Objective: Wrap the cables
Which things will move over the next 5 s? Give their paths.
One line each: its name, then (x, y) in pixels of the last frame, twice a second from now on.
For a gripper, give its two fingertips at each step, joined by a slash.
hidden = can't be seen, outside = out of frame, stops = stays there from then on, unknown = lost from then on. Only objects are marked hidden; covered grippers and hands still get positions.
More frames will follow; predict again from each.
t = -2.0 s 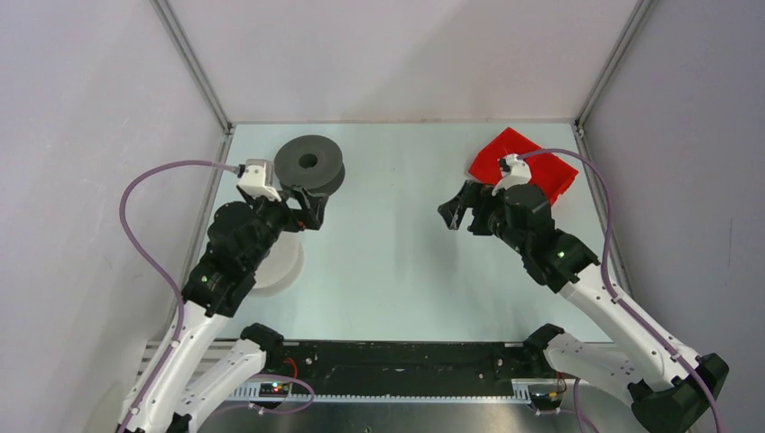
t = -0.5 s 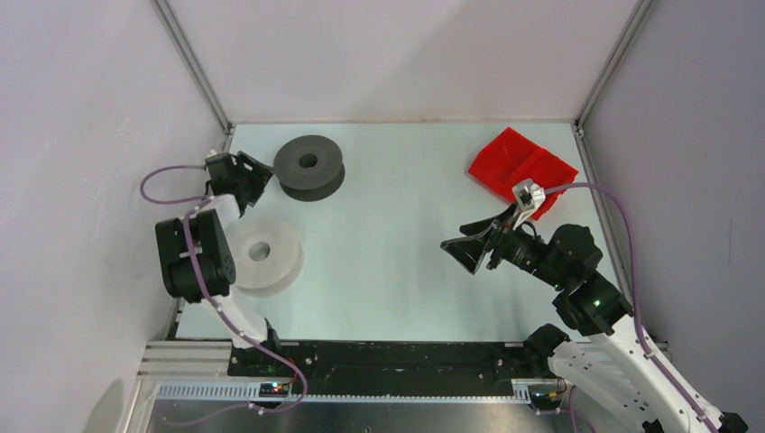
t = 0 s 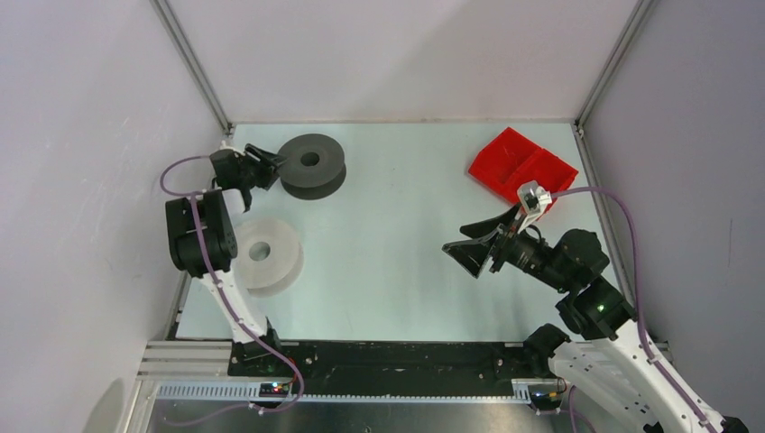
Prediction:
dark grey spool: (312, 166) (318, 162) (324, 164) (343, 192) (361, 220) (367, 223) (369, 218) (369, 214) (372, 233) (373, 243) (375, 247)
robot's left gripper: (282, 169)/(288, 157) (290, 160)/(291, 160) (304, 150)/(304, 150) (358, 185)/(358, 185) (375, 208)/(376, 208) (355, 187)/(369, 192) (339, 195)/(356, 202) (350, 207)/(350, 207) (352, 223)/(352, 223) (358, 233)/(359, 233) (361, 230)/(364, 231)
robot's right gripper: (443, 244)/(459, 228) (450, 245)/(466, 228) (451, 243)/(468, 230) (448, 240)/(468, 229) (449, 238)/(470, 228) (450, 239)/(471, 229) (450, 240)/(471, 229) (450, 238)/(472, 229) (488, 195)/(512, 201) (543, 173)/(563, 184) (543, 165)/(558, 174)

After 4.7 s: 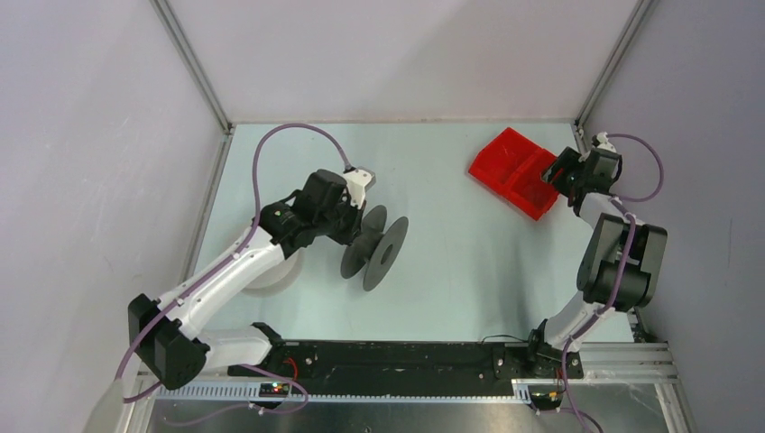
dark grey spool: (374, 248) (375, 247) (375, 245) (377, 242) (380, 236) (384, 228) (390, 220) (392, 228) (389, 241) stops
thin red cable: hidden hidden (537, 144) (504, 161) (454, 192) (446, 192) (468, 195) stops
robot's left gripper: (360, 231)/(362, 232) (361, 229)/(364, 231) (357, 226)/(362, 229) (351, 220)/(360, 225) (360, 197)/(374, 207) (381, 189)/(394, 201) (398, 211)/(408, 220) (396, 227)/(396, 227) (388, 244)/(388, 244) (385, 236)/(389, 246) (394, 209)/(400, 226)
robot's right gripper: (543, 172)/(559, 183) (547, 165)/(554, 170) (561, 142)/(561, 142) (527, 131)/(527, 131) (483, 140)/(483, 140) (463, 142)/(463, 142) (491, 145)/(491, 145) stops

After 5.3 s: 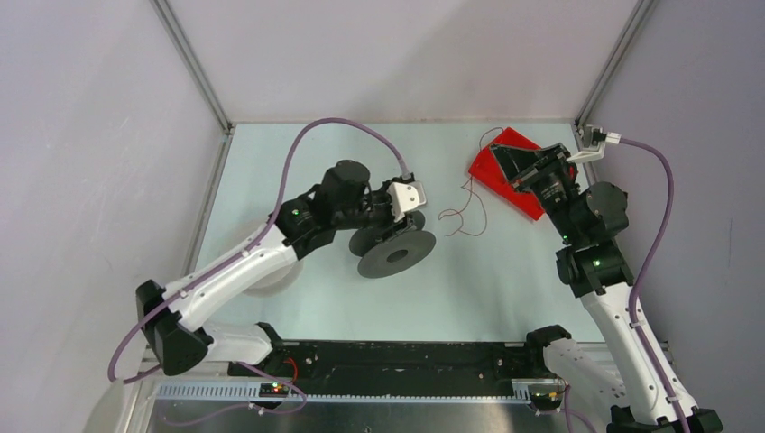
thin red cable: (471, 194) (472, 194) (477, 203) (480, 214) (476, 223) (466, 233) (468, 239) (457, 238) (455, 232) (449, 235) (443, 238)
robot's left gripper: (411, 208)/(416, 227) (436, 204)/(441, 225) (448, 209)/(453, 226) (451, 216)/(451, 216) (448, 221)/(448, 221) (440, 236)/(440, 236) (436, 240)/(436, 241) (434, 234)/(436, 238) (424, 225)/(424, 225) (410, 218)/(410, 218) (407, 221)/(407, 221)
robot's right gripper: (493, 144)/(493, 144) (493, 142)/(493, 142) (497, 141)/(497, 141) (515, 146)/(524, 149) (487, 182)/(507, 166) (444, 226)/(451, 200) (440, 216)/(440, 216) (453, 206)/(453, 206) (459, 196)/(459, 196) (436, 210)/(445, 186) (412, 201)/(412, 201)

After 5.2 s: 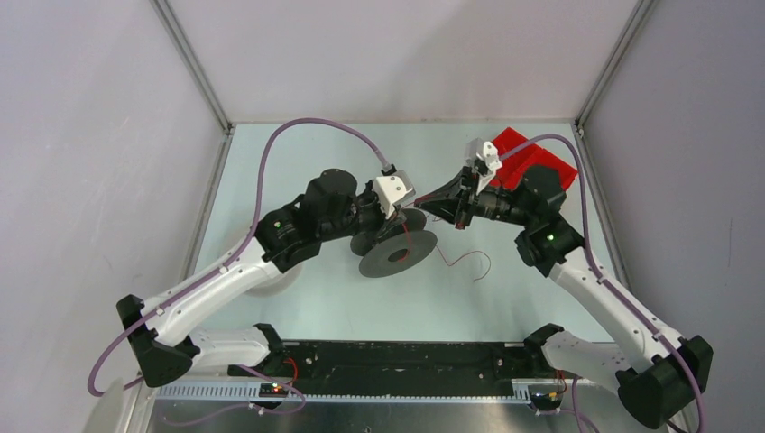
thin red cable: (440, 239) (445, 229) (448, 220) (441, 219) (433, 222) (431, 219) (437, 222) (443, 225) (447, 230) stops
robot's left gripper: (405, 217)/(405, 217) (410, 224)/(411, 226) (398, 223)/(398, 223) (395, 218)/(395, 218) (398, 220)/(398, 220) (381, 202)/(387, 208) (355, 194)/(372, 205) (345, 190)/(364, 200) (365, 202)/(380, 212) (375, 214)/(389, 224) (376, 219)/(389, 228)
robot's right gripper: (415, 201)/(415, 201) (426, 188)/(426, 188) (450, 173)/(450, 173) (443, 200)/(452, 184) (413, 202)/(420, 182) (435, 173)/(435, 173) (491, 114)/(491, 114) (406, 184)/(406, 184) (398, 203)/(398, 203) (401, 212)/(401, 212) (402, 218)/(402, 218)

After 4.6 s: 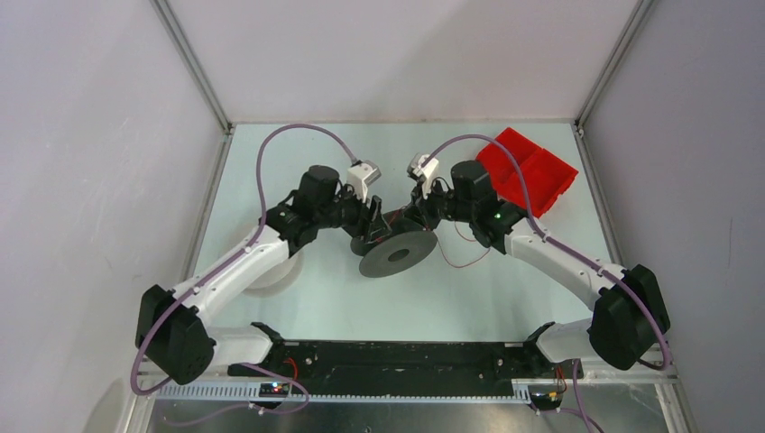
dark grey spool: (393, 243) (393, 243) (394, 243) (397, 242) (397, 243) (398, 242) (402, 240) (406, 238) (413, 235) (419, 232) (425, 230)
robot's left gripper: (377, 219)/(391, 230) (375, 222)/(387, 230) (376, 224)/(383, 229) (380, 229)/(382, 230) (376, 231)/(383, 237) (363, 204)/(377, 213) (373, 190)/(384, 194) (395, 206)/(401, 206) (405, 208)/(408, 208) (407, 204)/(407, 204) (396, 195)/(396, 195)
robot's right gripper: (401, 214)/(401, 214) (402, 219)/(402, 219) (405, 220)/(405, 220) (404, 215)/(404, 215) (404, 219)/(404, 219) (412, 208)/(412, 208) (419, 190)/(419, 190) (422, 182)/(422, 182) (423, 180)/(423, 180) (423, 191)/(426, 184) (428, 200)/(434, 181)

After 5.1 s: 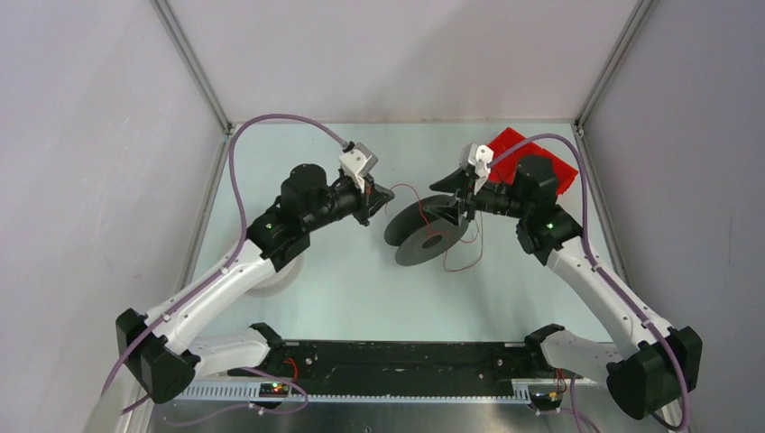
dark grey spool: (427, 230) (430, 229) (433, 228) (437, 225) (434, 224) (421, 234) (407, 245) (400, 250) stops
thin red cable: (445, 232) (447, 230) (448, 226) (480, 199) (499, 189) (477, 201) (454, 214) (441, 225) (443, 229) stops
robot's left gripper: (394, 194)/(394, 194) (393, 193)/(393, 193) (394, 190)/(396, 192) (403, 203)/(414, 218) (411, 212)/(411, 212) (386, 229)/(386, 229) (386, 230)/(386, 231) (370, 208)/(380, 219) (373, 201)/(386, 219) (384, 215)/(394, 233) (382, 224)/(389, 234)
robot's right gripper: (424, 206)/(429, 188) (417, 210)/(421, 193) (425, 193)/(425, 193) (492, 155)/(492, 155) (524, 138)/(524, 138) (520, 96)/(520, 96) (442, 190)/(442, 190) (416, 215)/(416, 215) (408, 223)/(408, 223) stops

